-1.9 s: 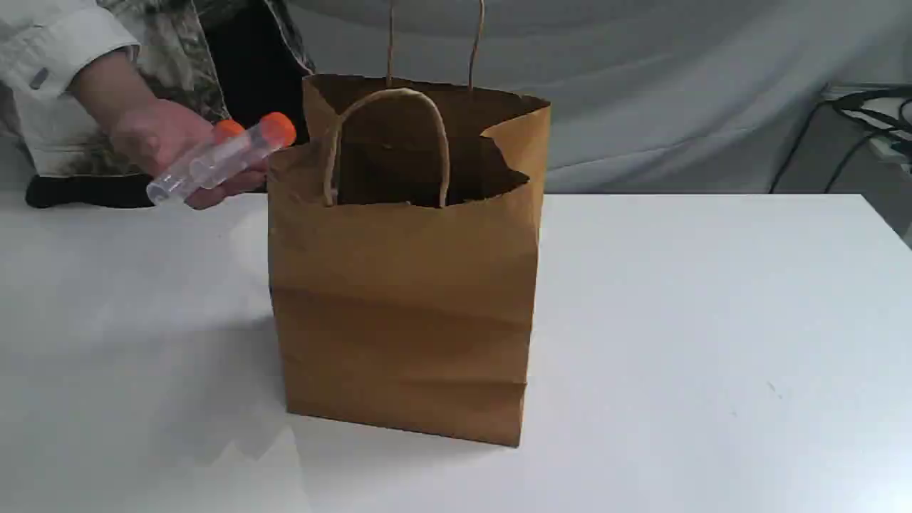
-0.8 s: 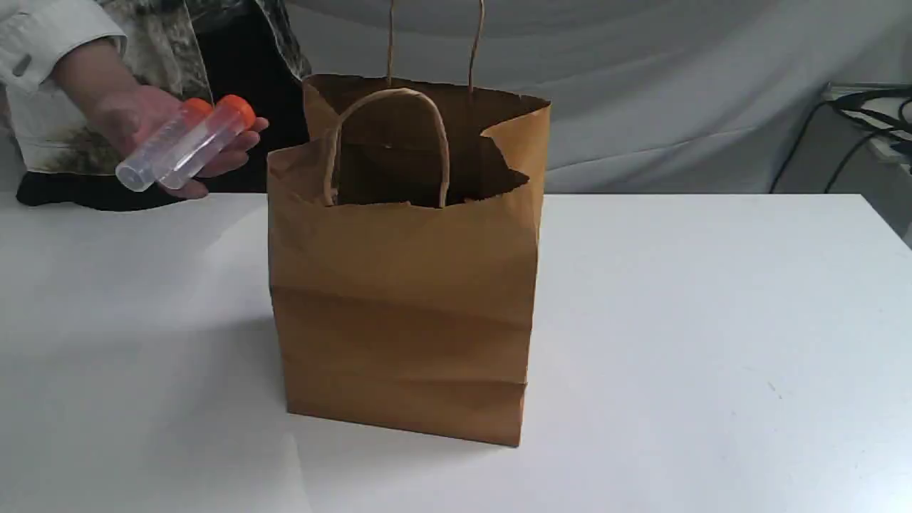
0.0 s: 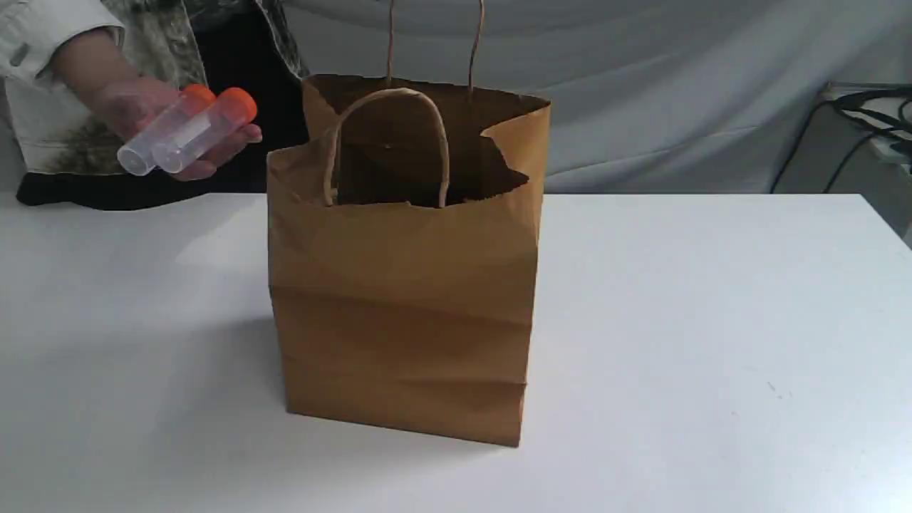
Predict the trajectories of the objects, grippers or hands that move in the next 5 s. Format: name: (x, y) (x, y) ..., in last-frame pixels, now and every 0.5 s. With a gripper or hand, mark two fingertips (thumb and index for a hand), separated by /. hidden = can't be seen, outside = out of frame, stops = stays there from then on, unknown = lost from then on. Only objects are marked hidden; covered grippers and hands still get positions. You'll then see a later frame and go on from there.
clear tube with orange cap: (205, 131) (210, 131) (217, 136) (219, 133) (217, 129) (212, 132) (212, 136) (200, 155) (191, 165) stops
clear tube with orange cap: (167, 131) (170, 133) (176, 138) (176, 141) (180, 141) (176, 143) (173, 143) (159, 156) (151, 163) stops
left gripper: outside (123, 83)/(114, 48) outside outside outside outside outside (185, 29)/(185, 3) (213, 60)/(267, 38) (241, 64)/(309, 53) (266, 63)/(331, 62)
hand on the left: (140, 123)/(261, 134) (142, 124)/(262, 139) (152, 132)/(264, 145) (151, 134)/(265, 138) (180, 122)/(263, 131) (188, 119)/(266, 132) (181, 120)/(265, 137) (125, 154)/(252, 159) (94, 181)/(244, 171) (96, 185)/(246, 171) (102, 184)/(249, 170)

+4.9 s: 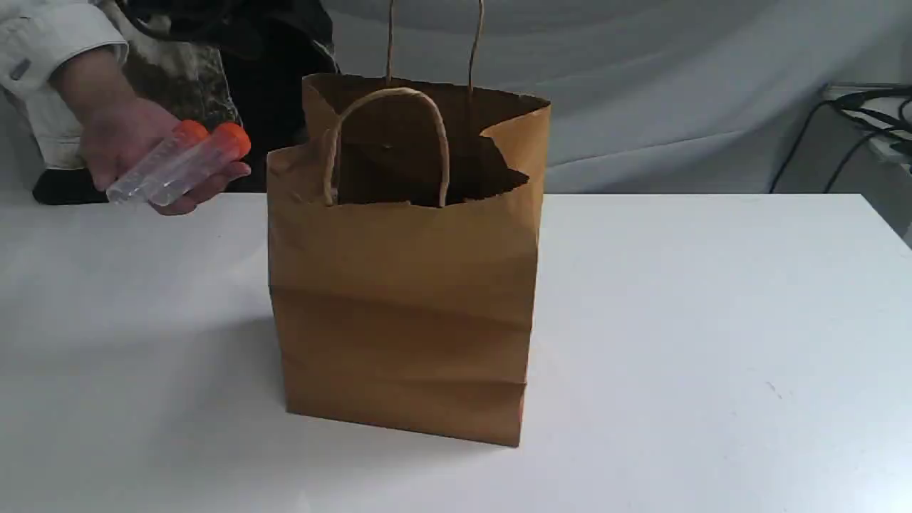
brown paper bag: (409, 262) (409, 262) (406, 262) (382, 254) (408, 263) (416, 264) (426, 271) (434, 277) stops
left gripper: (262, 60)/(331, 60) (281, 76)/(333, 69) (297, 93)/(332, 83) (284, 114)/(301, 105) (307, 110)/(323, 101) (308, 110)/(324, 101) (323, 120)/(340, 109) (335, 125)/(352, 114) stops
right gripper: outside outside outside outside outside outside (700, 239)/(740, 191) (616, 172)/(648, 127) (456, 165)/(484, 113) (420, 174)/(462, 124) (395, 187)/(418, 156)

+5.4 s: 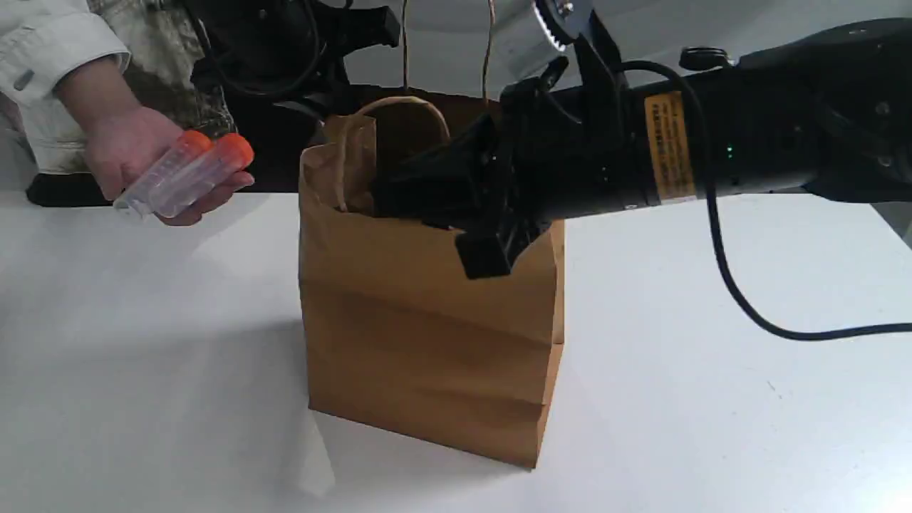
brown paper bag: (433, 279) (425, 333) (426, 428) (441, 452) (458, 420) (470, 398) (478, 388) (486, 377) (486, 367) (488, 371) (480, 387)
clear tube with orange cap: (200, 177) (200, 177) (200, 175) (200, 174) (200, 175) (200, 173) (201, 167) (202, 162) (221, 127) (351, 132) hidden
clear tube with orange cap: (162, 175) (162, 174) (161, 172) (161, 172) (162, 173) (163, 172) (164, 166) (165, 160) (185, 125) (312, 117) hidden
left gripper: (333, 125)/(351, 114) (322, 132)/(342, 124) (316, 135)/(339, 126) (295, 148)/(332, 125) (258, 171)/(321, 127) (238, 194)/(314, 139) (240, 217)/(315, 165) (243, 239)/(316, 192) (251, 238)/(324, 189) (278, 264)/(333, 194) (296, 259)/(324, 206)
right gripper: (375, 197)/(383, 181) (360, 180)/(359, 152) (366, 146)/(362, 119) (379, 121)/(375, 98) (400, 75)/(394, 52) (413, 49)/(407, 27) (413, 56)/(409, 35) (412, 62)/(411, 43) (415, 68)/(415, 51) (415, 78)/(415, 61) (410, 84)/(410, 67)
hand on the left: (111, 197)/(254, 180) (111, 194)/(250, 180) (110, 191)/(250, 178) (110, 190)/(251, 177) (111, 191)/(251, 178) (111, 188)/(252, 178) (110, 180)/(254, 177) (109, 171)/(257, 176) (152, 104)/(261, 147) (297, 55)/(330, 119) (294, 110)/(309, 150)

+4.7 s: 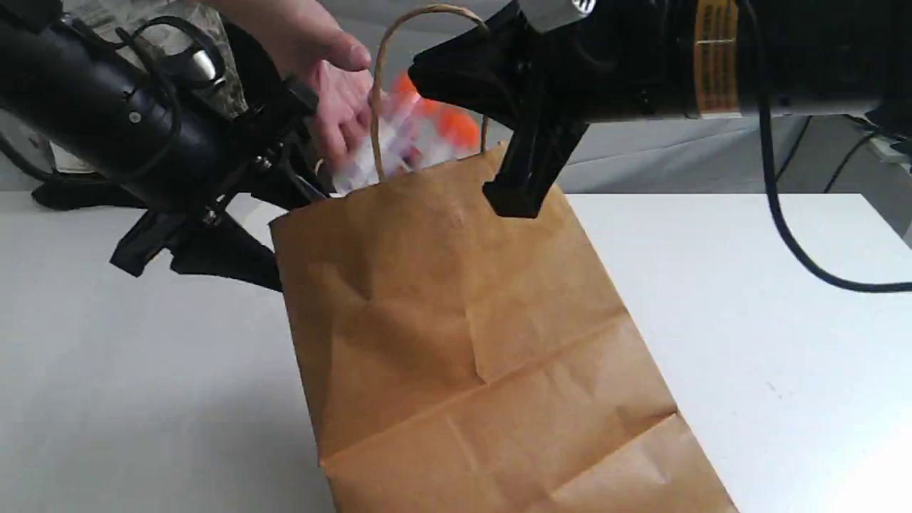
brown paper bag: (490, 373) (474, 396) (465, 299) (436, 204) (413, 306) (413, 314) (415, 352) (416, 390) stops
clear tube with orange cap: (428, 154) hidden hidden hidden hidden hidden hidden (428, 480) stops
left gripper: (291, 288)/(333, 207) (300, 240)/(318, 206) (292, 143)/(303, 128) (284, 91)/(296, 77) (283, 91)/(293, 76) (284, 92)/(296, 76) (277, 97)/(293, 79) (271, 101)/(291, 83) (255, 108)/(276, 91) (208, 66)/(234, 51) outside
right gripper: (413, 81)/(413, 64) (407, 85)/(407, 69) (382, 35)/(382, 29) (378, 33)/(379, 30) (397, 165)/(411, 132) (387, 172)/(444, 81) (385, 245)/(431, 141) (383, 319)/(419, 202) (445, 369)/(480, 192) (606, 410)/(647, 191) outside
hand on the left: (366, 61)/(373, 117) (245, 142)/(265, 172) (204, 173)/(223, 189) (205, 174)/(220, 186) (195, 178)/(209, 192) (192, 178)/(208, 195) (192, 177)/(206, 199) (192, 177)/(205, 204) (191, 178)/(204, 205) stops

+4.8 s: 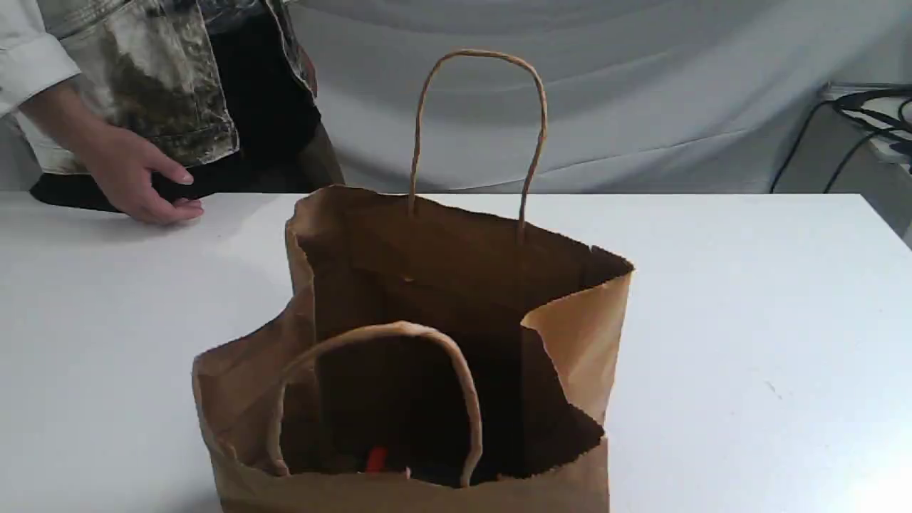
hand on the left: (191, 181)/(202, 208) (181, 185)/(192, 209) (179, 185)/(186, 206) (176, 164)/(222, 176) (195, 134)/(267, 143) (265, 129)/(254, 154) (279, 126)/(271, 152) (292, 124)/(286, 152) (299, 128)/(294, 157) (299, 135)/(292, 163) (298, 138)/(291, 167)
hand on the right: (305, 74)/(314, 95) (311, 70)/(320, 89) (349, 78)/(354, 98) (490, 64)/(491, 100) (586, 50)/(586, 95) (508, 114)/(505, 138) (516, 114)/(513, 136) (516, 124)/(513, 145) (512, 133)/(509, 152) (518, 127)/(514, 144) (514, 131)/(510, 152)

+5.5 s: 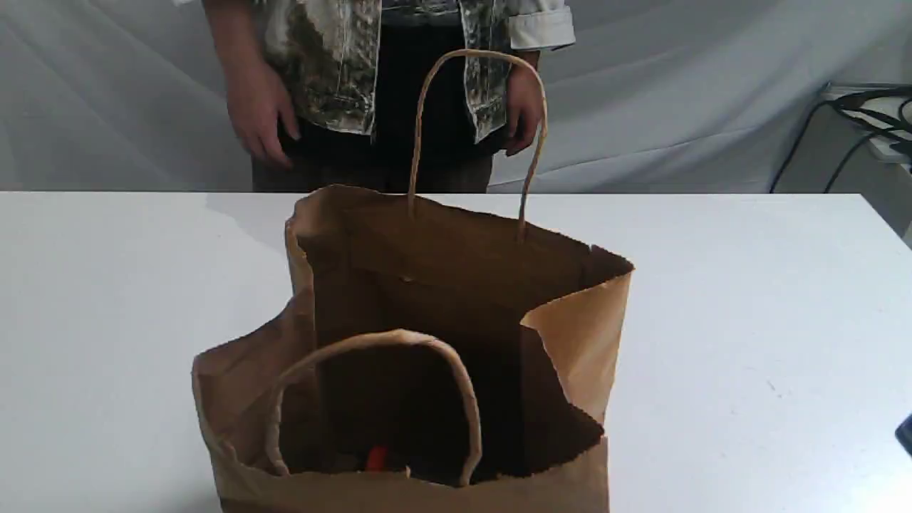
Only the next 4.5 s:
right gripper: (911, 512)/(898, 433) outside (911, 512)/(876, 479) outside outside outside outside outside outside outside
hand on the left: (296, 137)/(291, 165) (296, 137)/(291, 165) (298, 135)/(292, 164) (300, 133)/(294, 162) (301, 129)/(295, 158) (285, 121)/(277, 149) (253, 116)/(247, 144) (232, 119)/(231, 146) (230, 125)/(232, 150) (228, 131)/(232, 154)
hand on the right: (512, 134)/(507, 155) (512, 134)/(507, 155) (512, 133)/(507, 154) (512, 127)/(507, 148) (510, 103)/(501, 122) (507, 90)/(495, 111) (482, 96)/(470, 117) (457, 84)/(448, 101) (453, 59)/(451, 80) (448, 34)/(453, 58)

